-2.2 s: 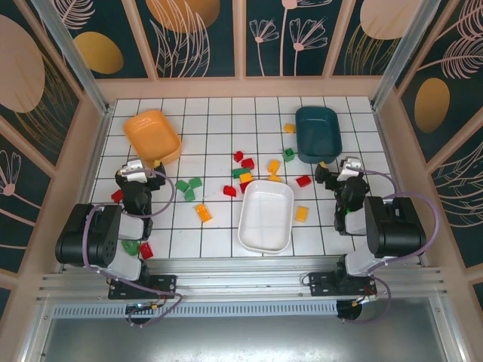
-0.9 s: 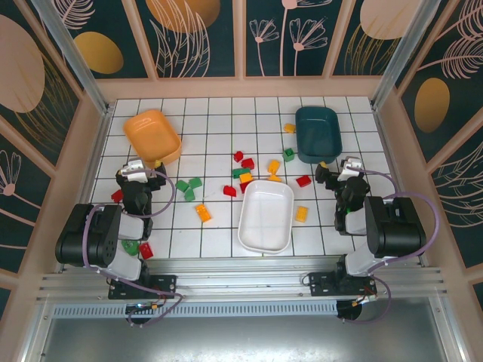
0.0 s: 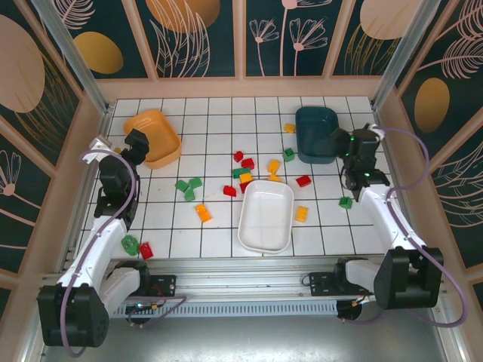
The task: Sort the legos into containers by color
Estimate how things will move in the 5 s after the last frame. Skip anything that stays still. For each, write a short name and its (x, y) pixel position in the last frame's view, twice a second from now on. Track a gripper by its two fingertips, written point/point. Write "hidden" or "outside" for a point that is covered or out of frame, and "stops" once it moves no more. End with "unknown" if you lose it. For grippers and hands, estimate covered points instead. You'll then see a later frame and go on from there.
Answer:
orange container: (152, 138) (152, 138) (152, 138) (153, 137) (160, 133) (185, 126) (187, 129) (186, 132) (186, 134) (183, 135) (180, 136)
white container: (266, 216) (266, 216) (264, 216) (262, 196) (260, 143) (259, 122) (247, 125) (234, 131) (230, 134) (227, 136) (224, 137)
small rounded red lego: (239, 156) (239, 156) (239, 156) (239, 156) hidden (239, 156) (237, 161) (236, 165) stops
robot's left gripper: (118, 148)/(134, 131) (128, 147)/(142, 134) (123, 158)/(136, 147) (133, 158)/(139, 154) (139, 148)/(140, 147) (165, 136)/(166, 136) (164, 136)/(164, 135) (163, 139)/(164, 139) (158, 140)/(168, 140) (152, 126)/(166, 124) (163, 138)/(175, 133)
robot's right gripper: (339, 134)/(355, 147) (287, 184)/(304, 189) (285, 210)/(293, 212) (281, 205)/(282, 205) (285, 135)/(287, 136) (281, 120)/(283, 120) (260, 122)/(261, 123) (250, 130)/(251, 130) (246, 132)/(251, 134) (237, 130)/(244, 132) (245, 119)/(257, 122)

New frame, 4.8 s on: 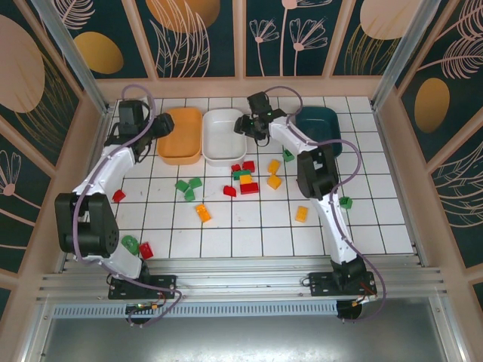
white container: (224, 137) (224, 137) (224, 137) (224, 137) (224, 137) (224, 137) (223, 137) (216, 138) stops
dark teal container: (318, 134) (318, 134) (318, 133) (317, 128) (306, 124) (274, 124) (266, 130) (260, 132) stops
robot's left gripper: (155, 125)/(168, 120) (167, 156)/(179, 148) (172, 166)/(183, 156) (172, 164)/(183, 153) (172, 164)/(183, 153) (171, 168)/(182, 157) (172, 170)/(184, 159) (173, 172)/(185, 160) (174, 168)/(186, 156) stops
robot's right gripper: (239, 129)/(250, 132) (303, 105)/(317, 109) (331, 135)/(341, 138) (335, 144)/(337, 144) (318, 121)/(320, 121) (288, 128)/(289, 128) (284, 134)/(285, 134) (276, 136)/(279, 137) (282, 124)/(294, 127) (291, 124)/(305, 128) (287, 125)/(300, 128)

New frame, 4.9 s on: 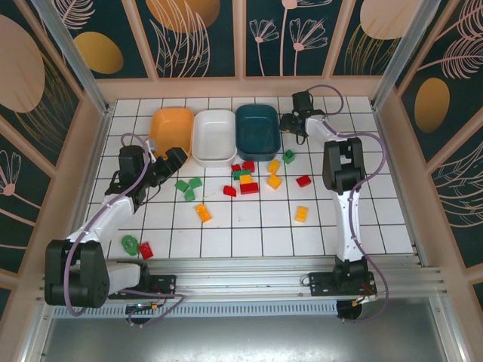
small yellow lego brick: (288, 128) hidden (294, 131) hidden hidden hidden (256, 130) stops
robot's left gripper: (174, 166)/(186, 154) (174, 167)/(186, 155) (175, 168)/(187, 156) (175, 168)/(187, 156) (176, 171)/(188, 159) (173, 181)/(184, 168) (172, 178)/(182, 166) (210, 182)/(223, 178) (220, 181)/(235, 180) (216, 182)/(232, 180) (210, 180)/(229, 178)
robot's right gripper: (285, 126)/(299, 129) (291, 128)/(304, 131) (291, 124)/(305, 129) (292, 129)/(303, 132) (296, 132)/(304, 134) (269, 121)/(277, 122) (253, 120)/(267, 121) (326, 156)/(340, 163) (347, 190)/(359, 202) (339, 192)/(346, 200) (332, 188)/(337, 193)

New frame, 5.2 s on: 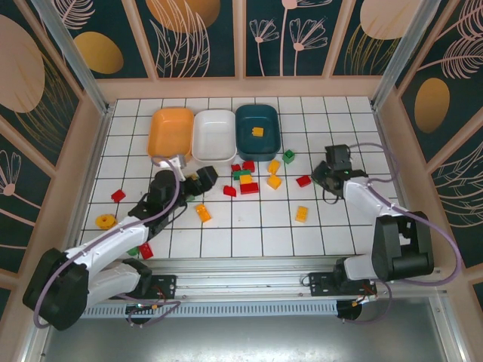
robot's left gripper: (196, 176)/(214, 169) (165, 182)/(180, 166) (159, 188)/(175, 172) (144, 195)/(158, 172) (125, 201)/(132, 174) (122, 207)/(115, 184) (121, 210)/(111, 191) (123, 203)/(114, 187) (123, 203)/(116, 192) (122, 202)/(118, 195) (123, 198)/(121, 191)
robot's right gripper: (318, 174)/(324, 179) (227, 130)/(234, 131) (207, 132)/(219, 131) (224, 134)/(237, 133) (240, 150)/(253, 149) (247, 153)/(261, 152) (251, 158)/(264, 158) (253, 160)/(266, 159) (255, 166)/(268, 165) stops

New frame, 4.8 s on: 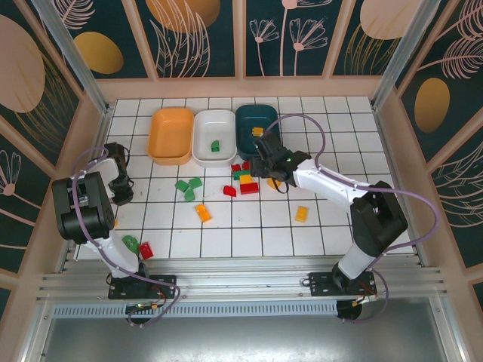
robot's left gripper: (122, 201)/(119, 195) (129, 178)/(128, 172) (153, 131)/(155, 124) (165, 134)/(172, 125) (149, 148)/(157, 134) (112, 215)/(110, 193) (106, 232)/(103, 211) (107, 232)/(106, 213) (106, 225)/(106, 214) (120, 192)/(122, 182) (224, 125)/(232, 118)
robot's right gripper: (256, 166)/(269, 165) (263, 161)/(276, 161) (278, 157)/(291, 158) (287, 159)/(300, 161) (286, 158)/(299, 160) (277, 163)/(290, 165) (268, 160)/(282, 161) (266, 161)/(281, 161) (268, 164)/(281, 165) (270, 162)/(283, 163) (298, 159)/(311, 162)

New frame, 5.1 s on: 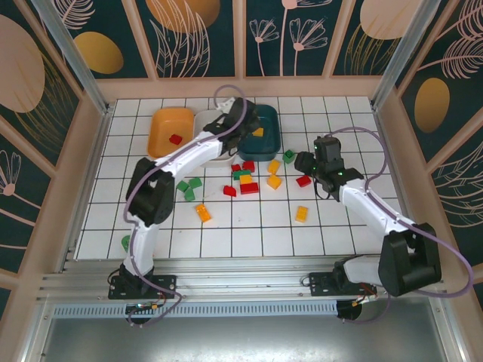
yellow square lego brick: (274, 181) (274, 181) (274, 181) hidden hidden hidden hidden (258, 144) stops
robot's left gripper: (242, 124)/(250, 119) (257, 126)/(266, 123) (254, 129)/(268, 125) (197, 109)/(222, 103) (149, 176)/(170, 162) (153, 175)/(173, 161) (157, 181)/(174, 165) (149, 190)/(166, 172) (179, 184)/(192, 171) (200, 172)/(215, 165) (197, 174)/(213, 167)
robot's right gripper: (301, 159)/(313, 164) (301, 162)/(313, 166) (296, 164)/(310, 168) (275, 185)/(292, 186) (272, 182)/(286, 181) (273, 178)/(281, 177) (265, 147)/(272, 147) (255, 135)/(269, 135) (292, 162)/(310, 166) (294, 172)/(309, 180) (290, 167)/(302, 173)

